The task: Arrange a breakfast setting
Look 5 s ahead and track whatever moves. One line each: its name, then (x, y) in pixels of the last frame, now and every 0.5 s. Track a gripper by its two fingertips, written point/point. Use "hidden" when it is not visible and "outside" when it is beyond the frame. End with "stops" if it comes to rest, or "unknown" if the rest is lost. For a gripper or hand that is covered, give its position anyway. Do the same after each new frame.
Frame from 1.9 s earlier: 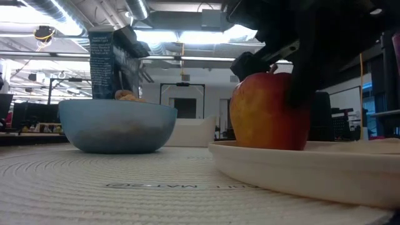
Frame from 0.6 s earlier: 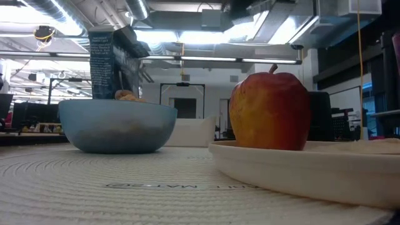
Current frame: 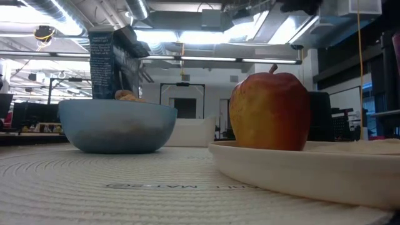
robot's right gripper: outside/(282, 10) outside outside outside outside outside outside outside outside outside outside

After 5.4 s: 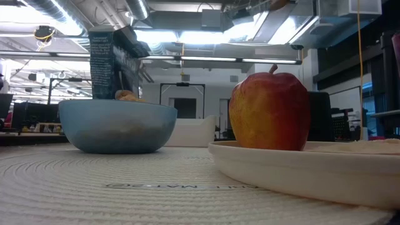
wooden spoon: (278, 3) (240, 70) (203, 126) (202, 135) (199, 143) (180, 145) (172, 147) (193, 149) (187, 149) (180, 149) (181, 149)
robot's right gripper: outside (236, 35)/(235, 35) (219, 85)/(218, 85) (216, 92)/(214, 92) (225, 122)/(223, 122) (207, 135)/(206, 134) (184, 130)/(183, 129) (196, 149)/(195, 149) (193, 151)/(191, 150) (190, 150)/(186, 148) (191, 149)/(185, 146)

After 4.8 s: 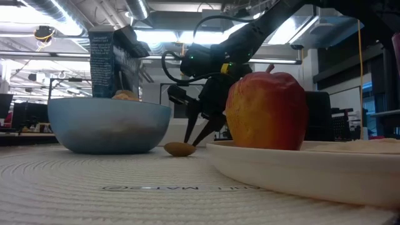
robot's left gripper: outside outside outside outside outside outside outside outside outside outside (104, 2)/(104, 2)
robot's right gripper: (190, 150)/(185, 147) (195, 135)/(188, 132) (176, 66)/(171, 64) outside outside outside outside outside outside (326, 2)/(326, 2) (325, 5)/(325, 6)

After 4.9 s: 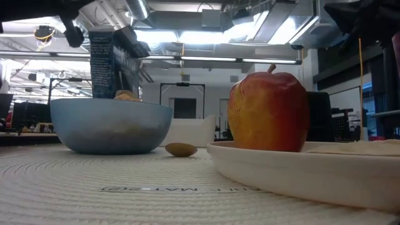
robot's left gripper: outside (98, 34)/(98, 34) (105, 46)/(105, 46) (98, 54)/(98, 54) (100, 68)/(100, 68) stops
robot's right gripper: (325, 7)/(325, 7) (320, 13)/(320, 13) (314, 27)/(314, 27) (310, 64)/(310, 64) stops

